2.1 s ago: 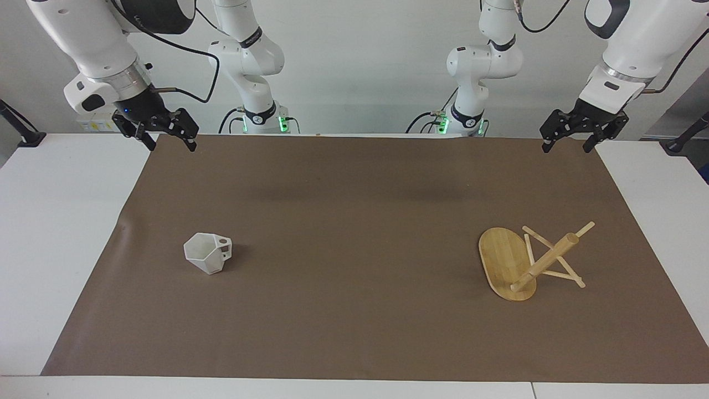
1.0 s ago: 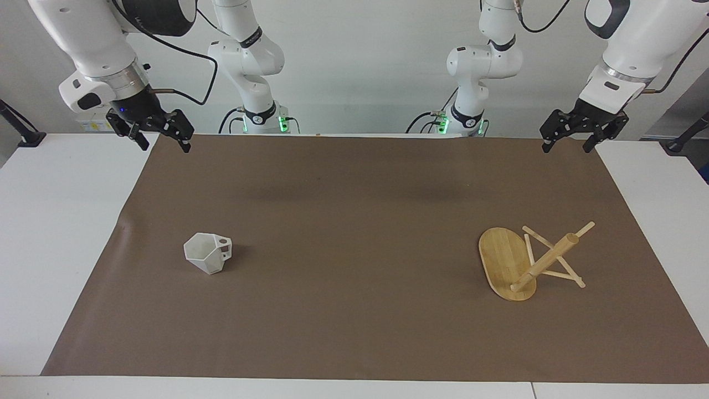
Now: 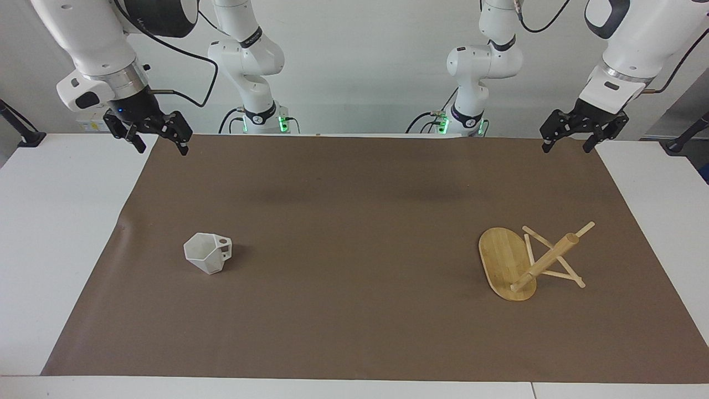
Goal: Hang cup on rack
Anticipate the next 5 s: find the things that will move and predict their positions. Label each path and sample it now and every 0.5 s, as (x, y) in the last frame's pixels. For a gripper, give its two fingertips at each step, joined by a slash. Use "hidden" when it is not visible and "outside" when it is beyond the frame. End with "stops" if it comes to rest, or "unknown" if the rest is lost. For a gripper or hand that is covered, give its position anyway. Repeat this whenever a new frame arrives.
white faceted cup: (207, 253) (207, 253) (207, 253) (207, 253) (207, 253) (208, 253) (208, 255) (208, 257) (218, 251) (240, 242) (287, 230)
robot's right gripper: (144, 158)/(183, 161) (156, 196)/(193, 198) (165, 232)/(200, 231) (166, 244)/(201, 244) (167, 255)/(202, 254) (172, 257)/(203, 257) (184, 260)/(194, 260) (188, 260)/(189, 260) (191, 254)/(192, 254) (231, 246)/(232, 246) (299, 228)/(300, 228)

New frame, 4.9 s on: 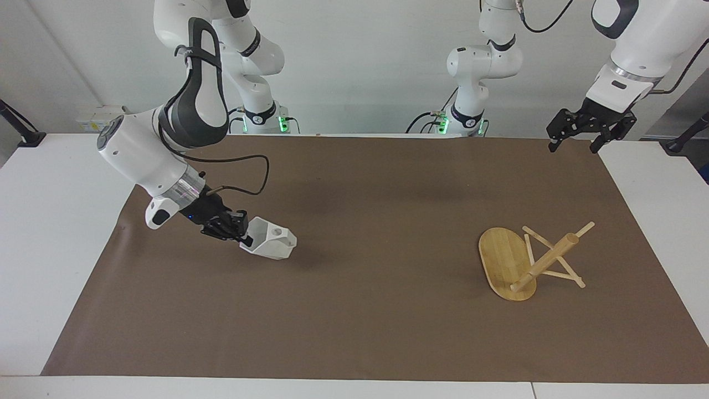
white faceted cup: (267, 238) (361, 197) (419, 171) (451, 158) (461, 153) stops
robot's left gripper: (552, 148)/(591, 149) (543, 142)/(582, 155) (528, 137)/(562, 161) (514, 139)/(543, 168) (512, 139)/(537, 169) (506, 142)/(530, 172) (470, 149)/(490, 179) (464, 148)/(484, 178) stops
robot's right gripper: (287, 234)/(288, 233) (355, 205)/(356, 204) (405, 181)/(406, 179) (437, 170)/(438, 169) stops

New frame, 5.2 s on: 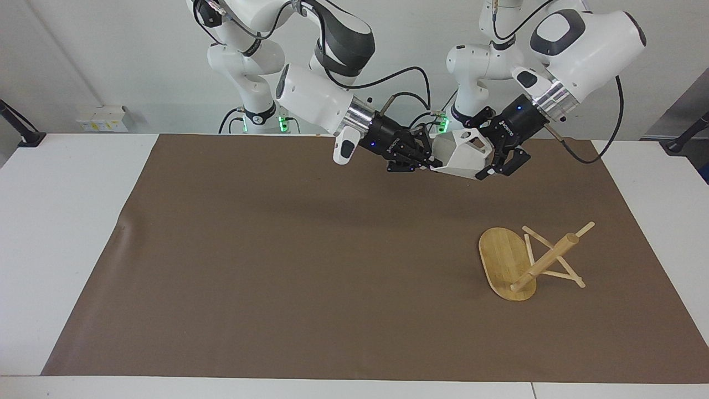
white faceted cup: (461, 154) (460, 153) (460, 153) (454, 151) (454, 151) (460, 158) (469, 177) (473, 203) (482, 227) (497, 232) (511, 237)
robot's left gripper: (460, 150)/(478, 177) (462, 155)/(476, 177) (462, 155)/(476, 177) (456, 152)/(470, 174) (456, 152)/(471, 174) (462, 155)/(479, 178) (469, 164)/(491, 183) (465, 187)/(490, 200) (466, 213)/(492, 223) (481, 216)/(506, 224) (491, 222)/(516, 229)
robot's right gripper: (439, 169)/(440, 168) (439, 169)/(440, 168) (439, 169)/(440, 168) (433, 173)/(444, 164) (422, 177)/(448, 154) (394, 201)/(423, 178) (328, 242)/(360, 222) (261, 257)/(297, 243) (212, 245)/(249, 234) (192, 214)/(228, 206) (179, 181)/(215, 177)

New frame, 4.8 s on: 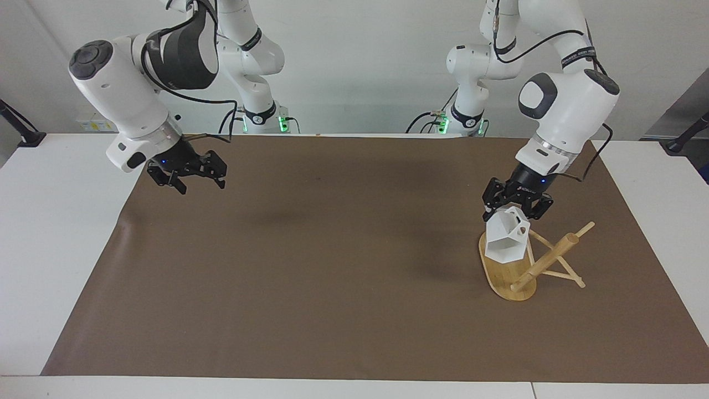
white faceted cup: (507, 235) (516, 241) (522, 245) (525, 247) (528, 252) stops
robot's left gripper: (487, 220)/(512, 227) (495, 225)/(520, 231) (502, 230)/(526, 235) (504, 232)/(528, 236) (506, 232)/(530, 236) (504, 230)/(534, 235) (503, 228)/(534, 233) (511, 204)/(544, 210) (528, 173)/(567, 178) (539, 149)/(579, 154) (536, 144)/(576, 150)
robot's right gripper: (187, 193)/(223, 188) (172, 162)/(207, 158) (173, 145)/(209, 143) (166, 144)/(203, 144) (146, 146)/(184, 148) (133, 145)/(172, 148) (137, 143)/(175, 146) stops

